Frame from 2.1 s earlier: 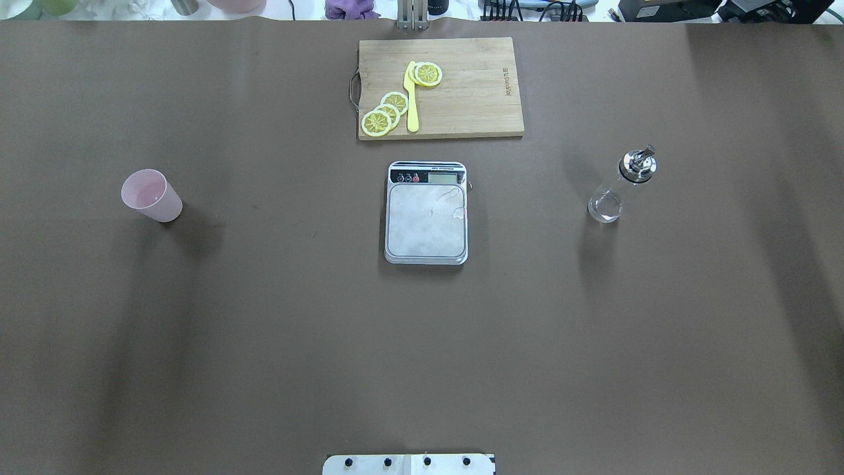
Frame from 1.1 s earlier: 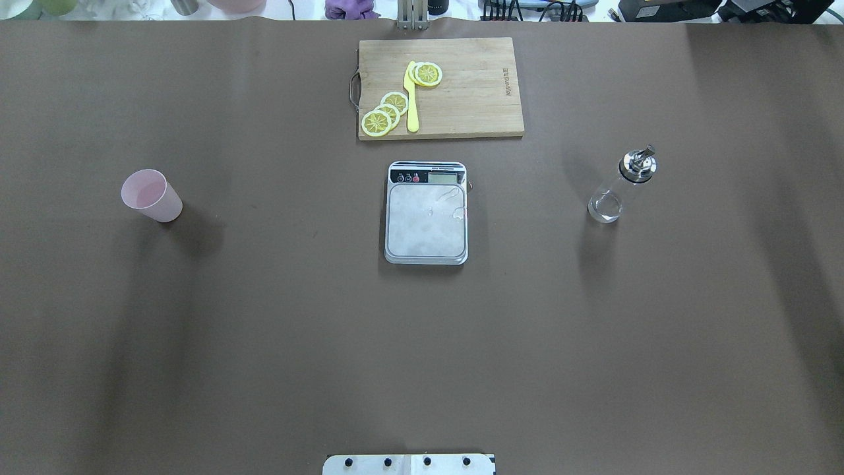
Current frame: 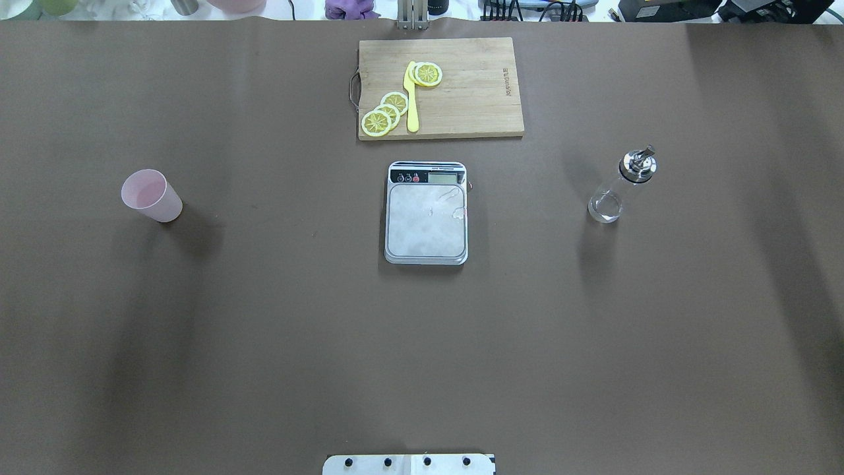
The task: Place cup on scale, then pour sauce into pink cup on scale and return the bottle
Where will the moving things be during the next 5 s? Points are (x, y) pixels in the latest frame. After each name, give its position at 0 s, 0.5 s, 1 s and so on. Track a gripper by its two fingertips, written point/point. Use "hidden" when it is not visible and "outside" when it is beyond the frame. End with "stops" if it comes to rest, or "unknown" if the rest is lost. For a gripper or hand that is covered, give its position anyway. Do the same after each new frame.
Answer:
pink plastic cup: (152, 195) (152, 195) (152, 195) (152, 195) (152, 195) (152, 195) (152, 195) (152, 195) (155, 196) (182, 180) (267, 146)
robot's left gripper: outside outside outside outside outside/(40, 145) (71, 190)/(120, 178) (98, 197)/(142, 187) (115, 199)/(141, 193) (129, 200)/(134, 199) (148, 182)/(149, 182) (250, 151)/(252, 150)

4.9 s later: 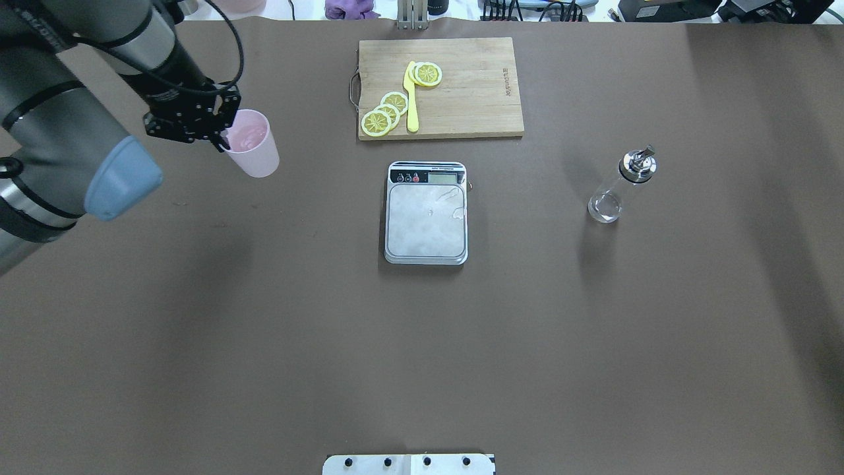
pink plastic cup: (249, 142) (365, 165) (418, 192) (426, 207) stops
robot's left gripper: (229, 148)/(230, 148) (354, 177)/(355, 176) (399, 196)/(400, 195) (406, 217)/(407, 216) (405, 215)/(406, 214) (386, 215)/(417, 197) (321, 213)/(372, 184) (274, 189)/(327, 161) (252, 179)/(306, 152) (244, 181)/(297, 157) (241, 184)/(294, 159)
robot's right gripper: outside outside outside outside outside outside outside (827, 125)/outside (753, 172)/(802, 150) (673, 208)/(723, 187) (650, 218)/(697, 197)

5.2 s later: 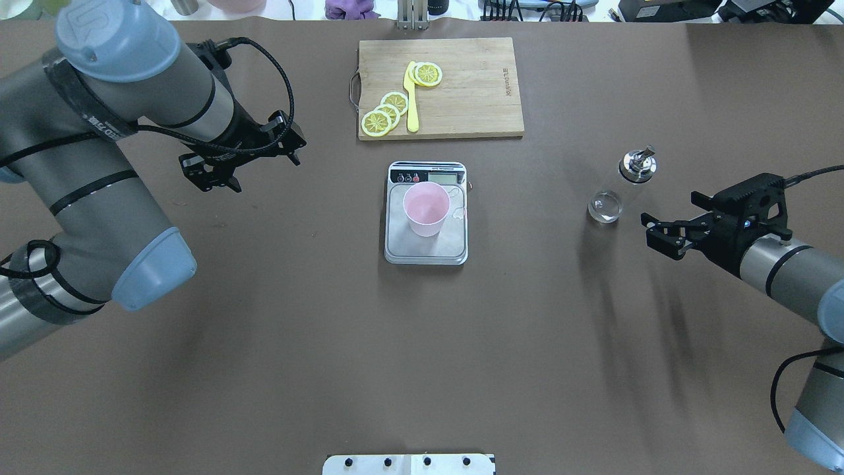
clear glass bottle with metal spout: (621, 186) (621, 186) (621, 186) (621, 185) (621, 184) (621, 183) (620, 183) (618, 183) (611, 174) (600, 153) (584, 135)
robot's left gripper: (240, 184)/(294, 160) (240, 185)/(293, 161) (240, 187)/(293, 163) (242, 188)/(294, 164) (244, 187)/(296, 163) (244, 187)/(297, 163) (244, 187)/(297, 163) (244, 187)/(297, 163) (245, 186)/(297, 162) (241, 182)/(294, 158) (221, 171)/(275, 149)
robot's right gripper: (642, 216)/(689, 196) (625, 221)/(671, 202) (604, 213)/(650, 196) (600, 214)/(645, 196) (589, 208)/(631, 192) (592, 206)/(634, 191) (596, 199)/(637, 185) (590, 193)/(628, 179) (586, 178)/(618, 167) (585, 158)/(618, 141) (574, 136)/(604, 110)

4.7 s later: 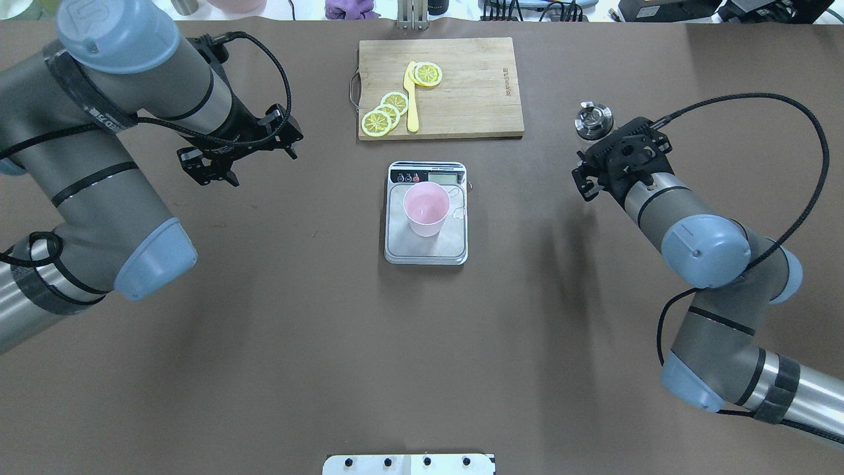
clear glass bottle with metal spout: (596, 145) (578, 135) (561, 142) (551, 151) (541, 158) (526, 153) (514, 147) stops
robot's left gripper: (238, 179)/(291, 155) (204, 170)/(260, 152) (116, 164)/(176, 162) (64, 155)/(125, 159) (53, 153)/(115, 158) (41, 155)/(103, 159) stops
robot's right gripper: (581, 152)/(614, 131) (574, 136)/(603, 107) (560, 149)/(583, 119) (543, 161)/(560, 131) (544, 165)/(554, 136) (528, 158)/(531, 128) (524, 151)/(520, 122) (529, 140)/(519, 113) (529, 139)/(517, 113) (529, 141)/(518, 115) (523, 149)/(519, 122)

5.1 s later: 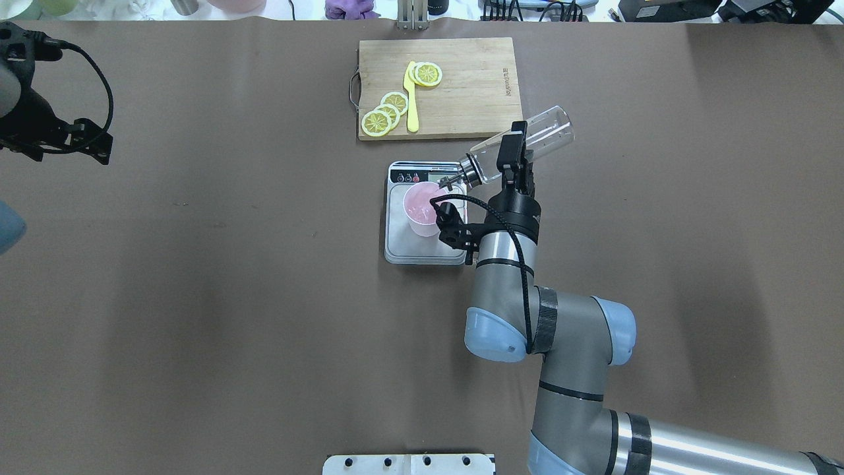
clear glass bottle with metal spout: (514, 146) (505, 150) (530, 136) (581, 128) (613, 130) (628, 132) (636, 134) (637, 139) stops
robot's right gripper: (522, 150)/(520, 123) (506, 156)/(520, 129) (519, 142)/(550, 115) (559, 132)/(595, 114) (596, 127)/(631, 115) (612, 130)/(646, 120) (615, 136)/(647, 128) (611, 137)/(653, 130) (613, 138)/(658, 133) (626, 155)/(672, 149) (656, 184)/(702, 175)

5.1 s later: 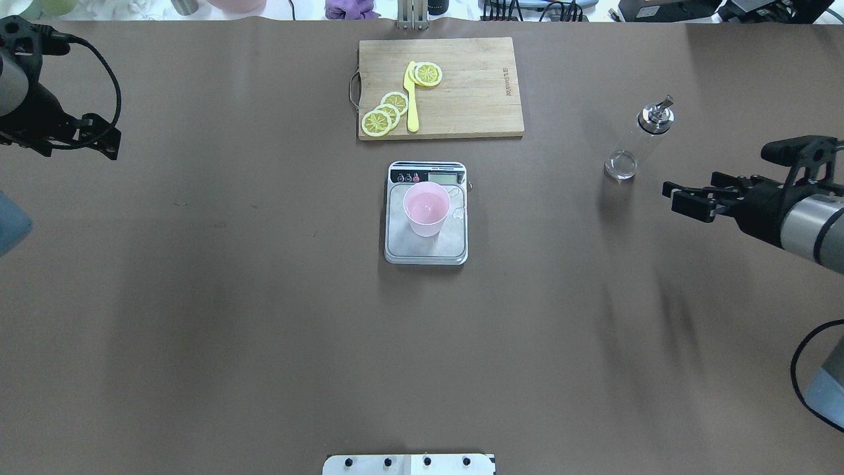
robot's left gripper: (51, 151)/(112, 154) (50, 152)/(112, 155) (51, 151)/(112, 155) (50, 151)/(111, 156) (33, 153)/(94, 156) outside outside outside outside stops
robot's right gripper: (662, 184)/(708, 175) (739, 154)/(783, 148) outside outside outside outside outside outside outside outside outside

